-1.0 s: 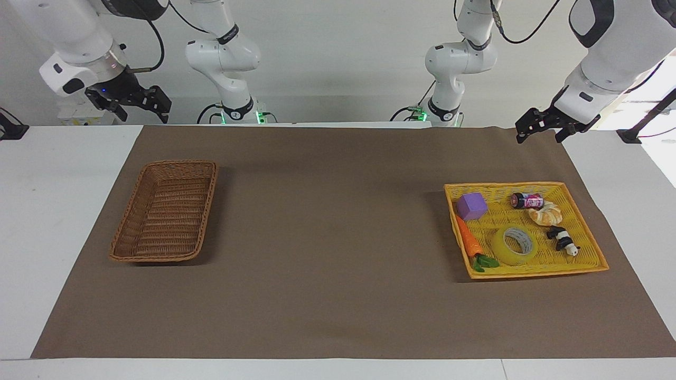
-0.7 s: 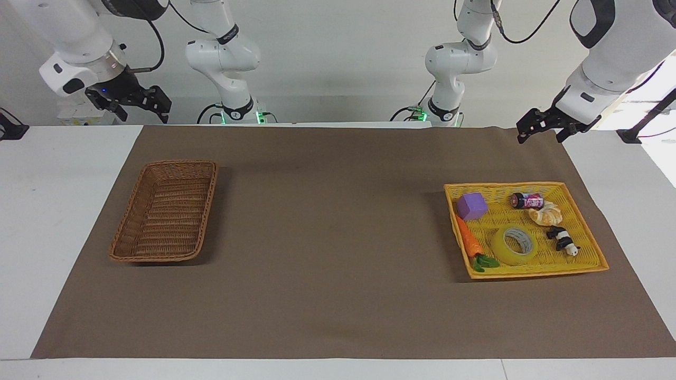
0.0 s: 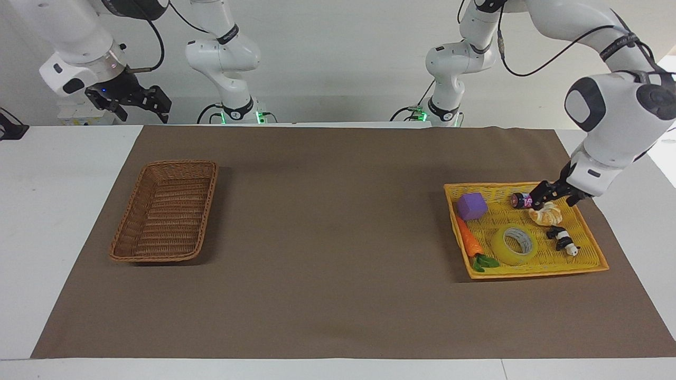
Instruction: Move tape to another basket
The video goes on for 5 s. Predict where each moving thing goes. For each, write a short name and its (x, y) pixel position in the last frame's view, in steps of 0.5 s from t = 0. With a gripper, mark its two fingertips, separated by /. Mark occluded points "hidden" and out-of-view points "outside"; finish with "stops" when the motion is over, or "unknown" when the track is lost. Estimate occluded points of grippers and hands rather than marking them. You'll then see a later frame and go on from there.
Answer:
yellow tape roll: (514, 245) (514, 245) (514, 245) (512, 244) (479, 232) (382, 216) (359, 210) (348, 204) stops
robot's left gripper: (536, 205)/(569, 201) (524, 235)/(550, 231) (515, 246)/(535, 243) (522, 248)/(528, 247) (505, 238)/(512, 237) (385, 220)/(392, 219) (370, 217)/(376, 217) (358, 212)/(365, 211) stops
robot's right gripper: (127, 118)/(164, 120) (127, 118)/(164, 120) (127, 118)/(164, 120) (127, 118)/(164, 120) (127, 118)/(164, 120) (127, 118)/(164, 120) (136, 119)/(173, 116) (214, 168)/(240, 155) (300, 212)/(313, 201) (323, 212)/(335, 202) (324, 209)/(335, 196)

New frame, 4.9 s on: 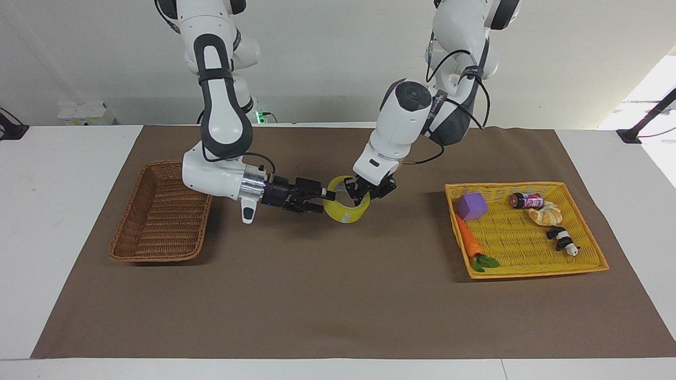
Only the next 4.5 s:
yellow tape roll: (346, 199) (346, 199) (346, 200) (341, 202) (276, 211) (193, 203) (181, 201) (178, 203) (175, 207) (174, 208)
robot's left gripper: (356, 207)/(363, 206) (356, 207)/(363, 207) (355, 207)/(362, 206) (360, 195)/(382, 194) (474, 181)/(506, 176) (561, 183)/(585, 174) (559, 169)/(587, 159) (549, 129)/(581, 120) (541, 132)/(574, 124) (534, 133)/(566, 125)
robot's right gripper: (323, 210)/(334, 197) (331, 205)/(342, 194) (335, 204)/(342, 196) (332, 205)/(339, 198) (268, 216)/(274, 208) (169, 202)/(174, 195) (169, 199)/(174, 192) (173, 205)/(177, 200) (150, 210)/(168, 195) (114, 187)/(146, 174)

